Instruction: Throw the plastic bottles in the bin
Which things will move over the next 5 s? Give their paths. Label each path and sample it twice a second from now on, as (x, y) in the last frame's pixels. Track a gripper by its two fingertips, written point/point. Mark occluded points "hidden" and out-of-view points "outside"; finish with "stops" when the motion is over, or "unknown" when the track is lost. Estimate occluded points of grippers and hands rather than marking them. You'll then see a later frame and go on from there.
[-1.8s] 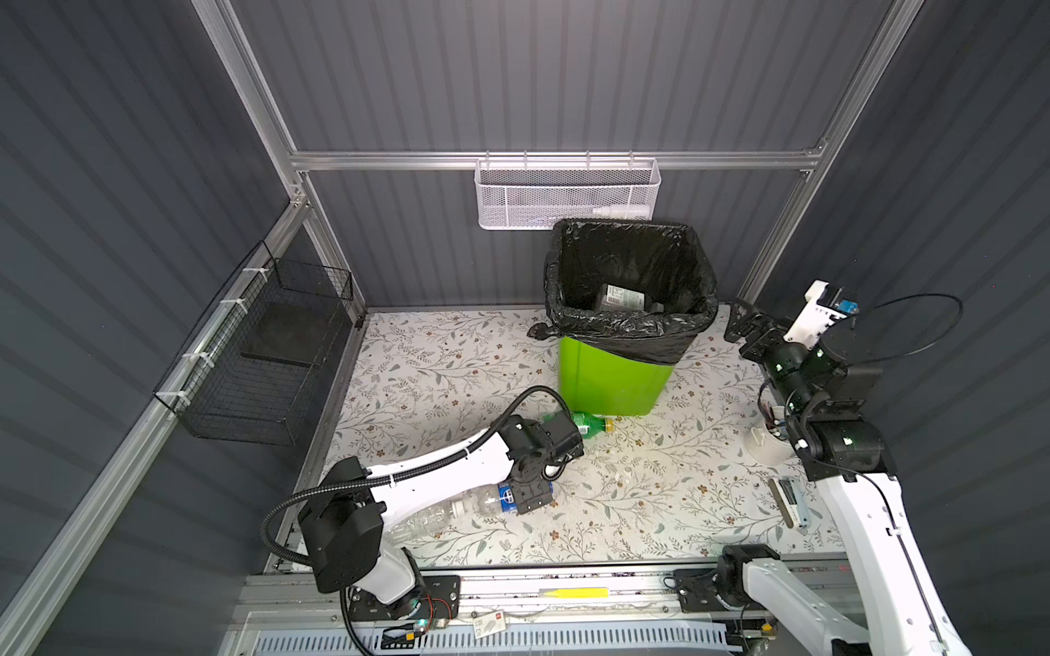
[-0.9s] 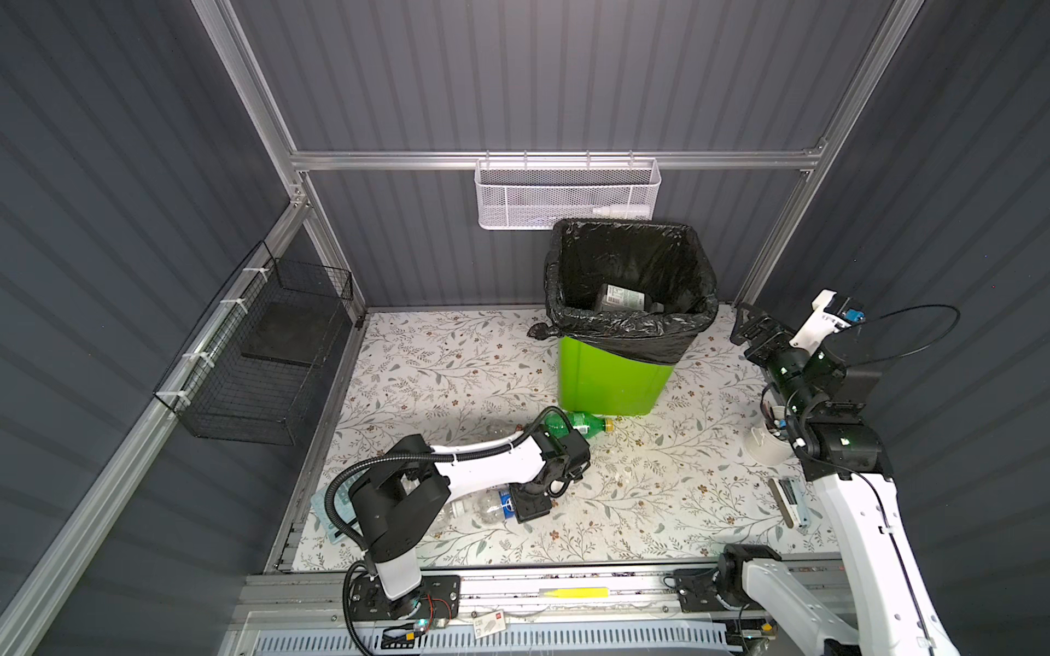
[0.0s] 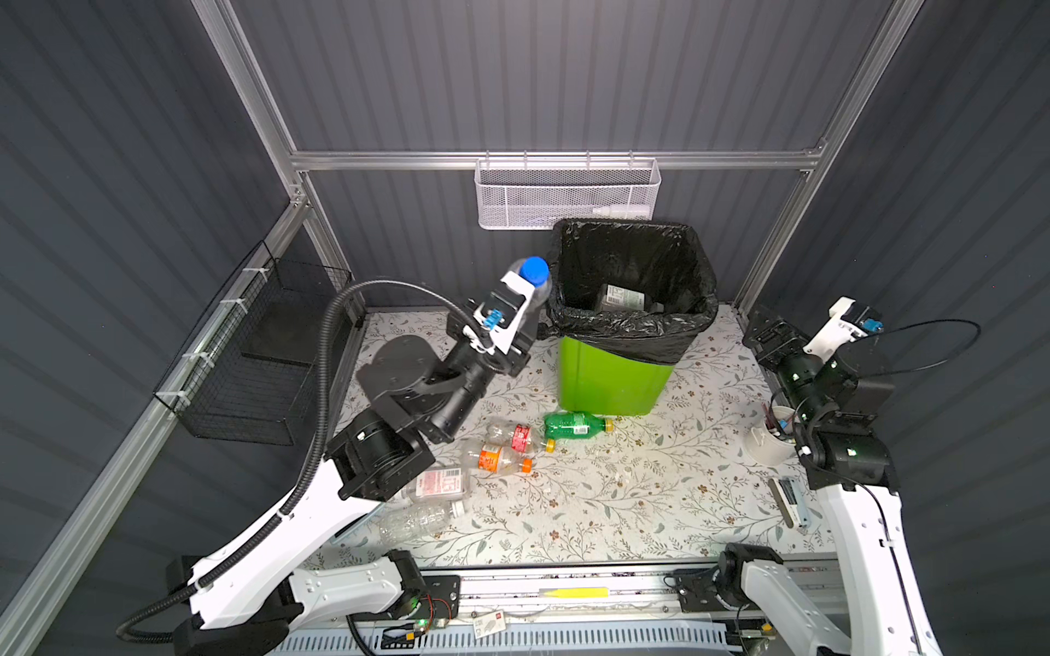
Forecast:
blue-label bottle with blue cap: (522, 300) (594, 192) hidden hidden hidden hidden hidden hidden hidden hidden hidden
orange-label bottle: (497, 459) (497, 459) (497, 459) (497, 459) (497, 459) (497, 459) (498, 460) (508, 422) (565, 305) (695, 229) (645, 288)
robot's left gripper: (508, 286)/(535, 304) (592, 207)/(636, 237) (503, 220)/(562, 242) (434, 297)/(481, 296) (386, 357)/(429, 343) (385, 374)/(426, 358) (386, 377)/(427, 362) (387, 382)/(428, 367) (391, 386)/(432, 371) (401, 382)/(440, 367) (411, 395)/(447, 375)
robot's right gripper: (753, 308)/(791, 329) (750, 316)/(788, 336) (738, 332)/(777, 348) (594, 367)/(635, 352) (485, 433)/(512, 401) (482, 468)/(499, 435) (489, 475)/(499, 449) (491, 453)/(500, 433) (545, 317)/(567, 293) (660, 227)/(698, 209) (660, 266)/(716, 250)

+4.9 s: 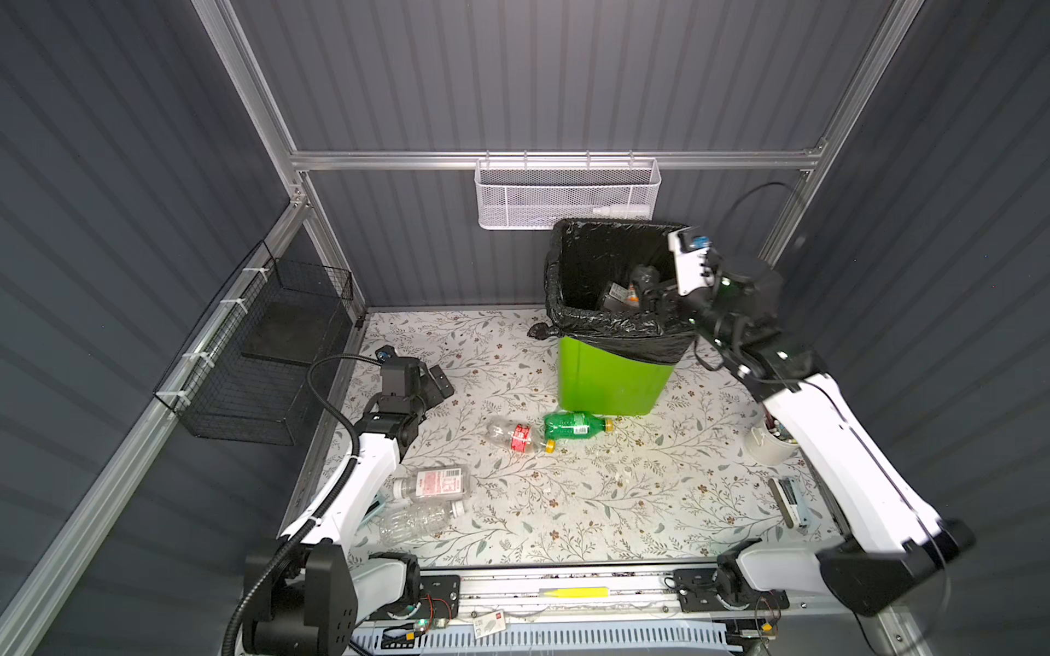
red-label bottle with yellow cap: (520, 436) (520, 436) (520, 436) (520, 439) (519, 437) (516, 429) (465, 285) (513, 237) (627, 289) stops
robot's left gripper: (405, 393)/(441, 374) (445, 416)/(475, 390) (479, 446)/(503, 414) (499, 455)/(519, 424) (512, 442)/(528, 417) (513, 435)/(524, 418) (438, 278)/(454, 265) (555, 198)/(585, 195) (495, 219)/(545, 227) (455, 283)/(500, 278) (419, 346)/(457, 329)
robot's right gripper: (629, 281)/(677, 264) (713, 291)/(771, 291) (731, 339)/(780, 354) (736, 351)/(782, 369) (739, 355)/(785, 373) (740, 355)/(785, 374) (743, 354)/(789, 374) (745, 354)/(791, 373) (728, 363)/(772, 377) (629, 401)/(669, 386) (564, 430)/(591, 398)

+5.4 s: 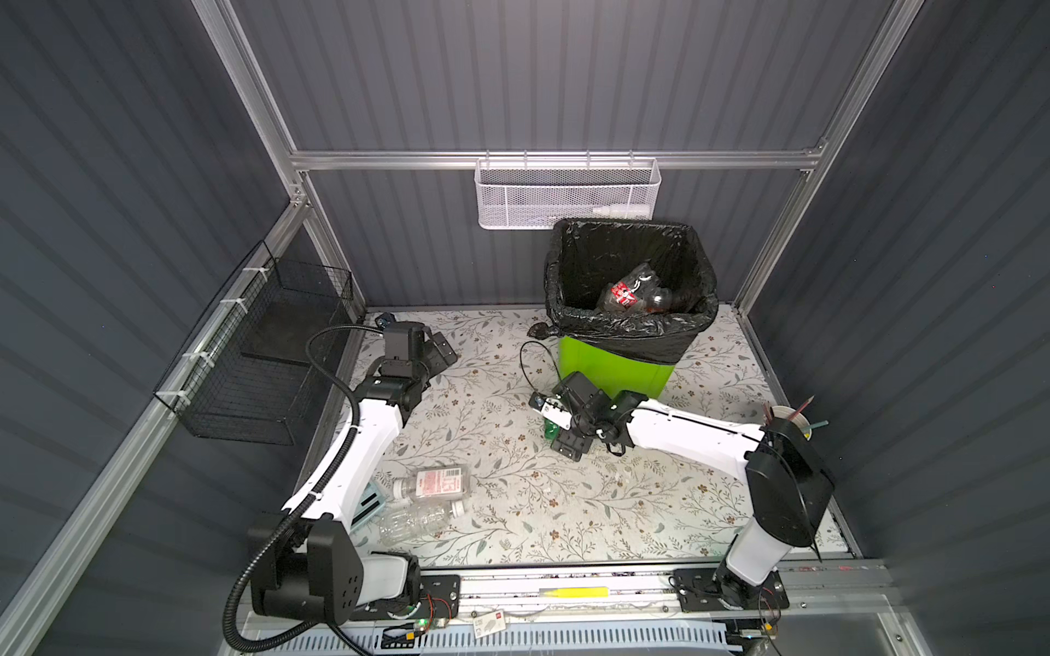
green bottle: (576, 430) (574, 437) (570, 427) (564, 357) (631, 272) (671, 221) hidden hidden hidden hidden hidden
robot's left gripper: (406, 365)/(442, 344) (405, 367)/(440, 344) (405, 369)/(440, 346) (408, 374)/(442, 351) (411, 377)/(444, 353) (411, 378)/(443, 353) (384, 402)/(416, 371) (375, 409)/(410, 379) (354, 408)/(390, 378) stops
robot's right gripper: (558, 441)/(575, 406) (562, 446)/(572, 416) (563, 447)/(569, 426) (554, 360)/(569, 337) (694, 251)/(741, 226) (618, 275)/(664, 256) (691, 276)/(751, 265) (521, 365)/(555, 330) (445, 470)/(458, 426) (443, 490)/(451, 450) (447, 492)/(452, 460)

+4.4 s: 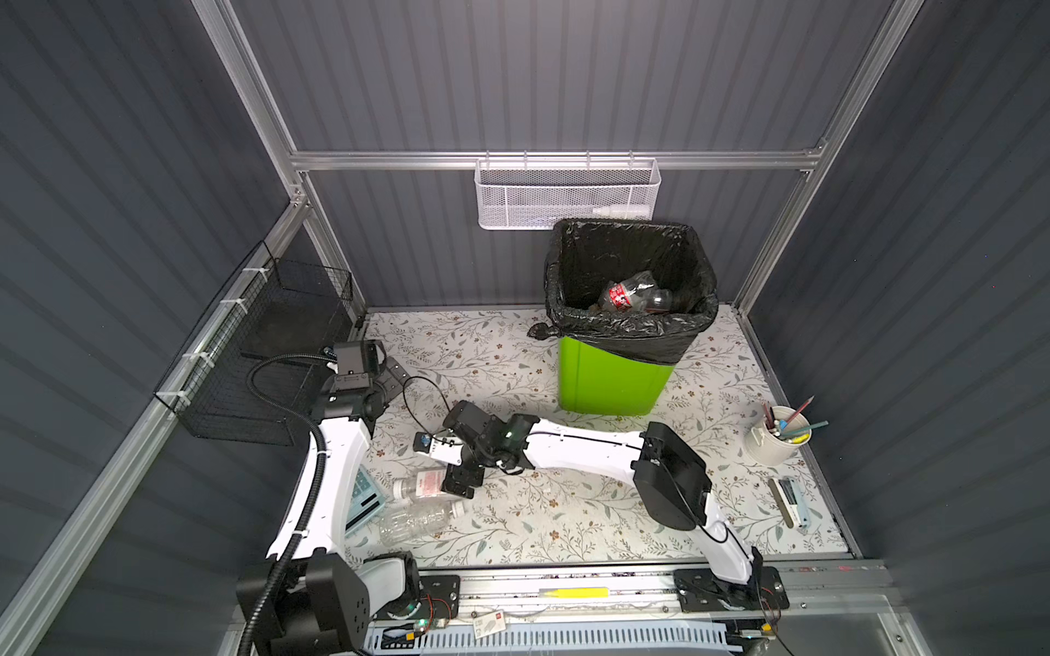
pink-label bottle with white cap: (433, 484) (433, 484) (451, 475) (495, 460) (504, 455) (506, 454) (506, 396) (566, 270) (671, 194) hidden hidden
robot's left gripper: (358, 402)/(393, 373) (358, 402)/(393, 373) (358, 402)/(393, 373) (358, 403)/(394, 374) (359, 403)/(394, 374) (359, 405)/(395, 376) (360, 407)/(395, 378) (366, 409)/(400, 380) (374, 412)/(405, 382) (364, 437)/(392, 399) (371, 500)/(392, 452)
robot's right gripper: (442, 487)/(450, 447) (446, 493)/(452, 457) (451, 484)/(456, 459) (506, 468)/(517, 442) (496, 454)/(513, 420) (499, 472)/(512, 441) (501, 446)/(513, 423) (557, 279)/(589, 250) (620, 234)/(657, 213) (683, 256)/(747, 241) (713, 296)/(770, 297)

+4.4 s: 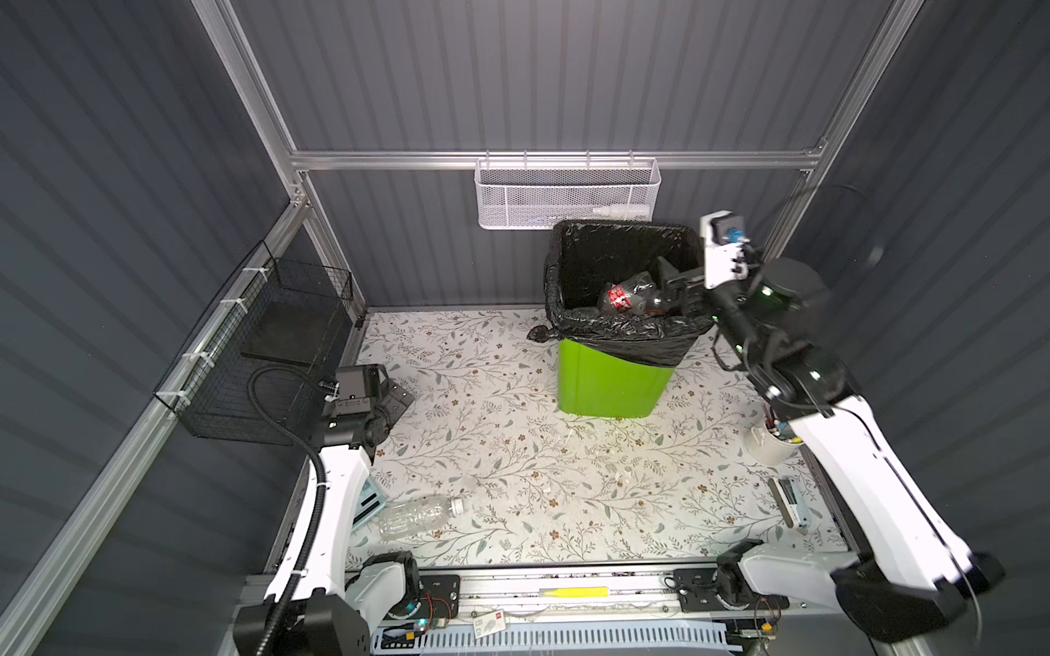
clear unlabelled bottle: (418, 515) (418, 514) (418, 514) (420, 511) (428, 483) (439, 400) (529, 340) (638, 290) stops
robot's left gripper: (367, 431)/(396, 395) (367, 485)/(390, 439) (395, 525)/(414, 478) (411, 524)/(426, 485) (427, 492)/(436, 471) (444, 415)/(453, 397) (403, 205)/(420, 195) (609, 230)/(649, 239) (513, 196)/(567, 206) (456, 290)/(505, 291) (398, 373)/(441, 367)
robot's right gripper: (653, 261)/(710, 242) (708, 293)/(766, 292) (714, 298)/(768, 303) (718, 300)/(772, 307) (720, 306)/(774, 313) (718, 311)/(773, 317) (735, 311)/(792, 320) (724, 315)/(778, 322) (718, 336)/(771, 342) (690, 384)/(733, 387) (687, 377)/(729, 379)

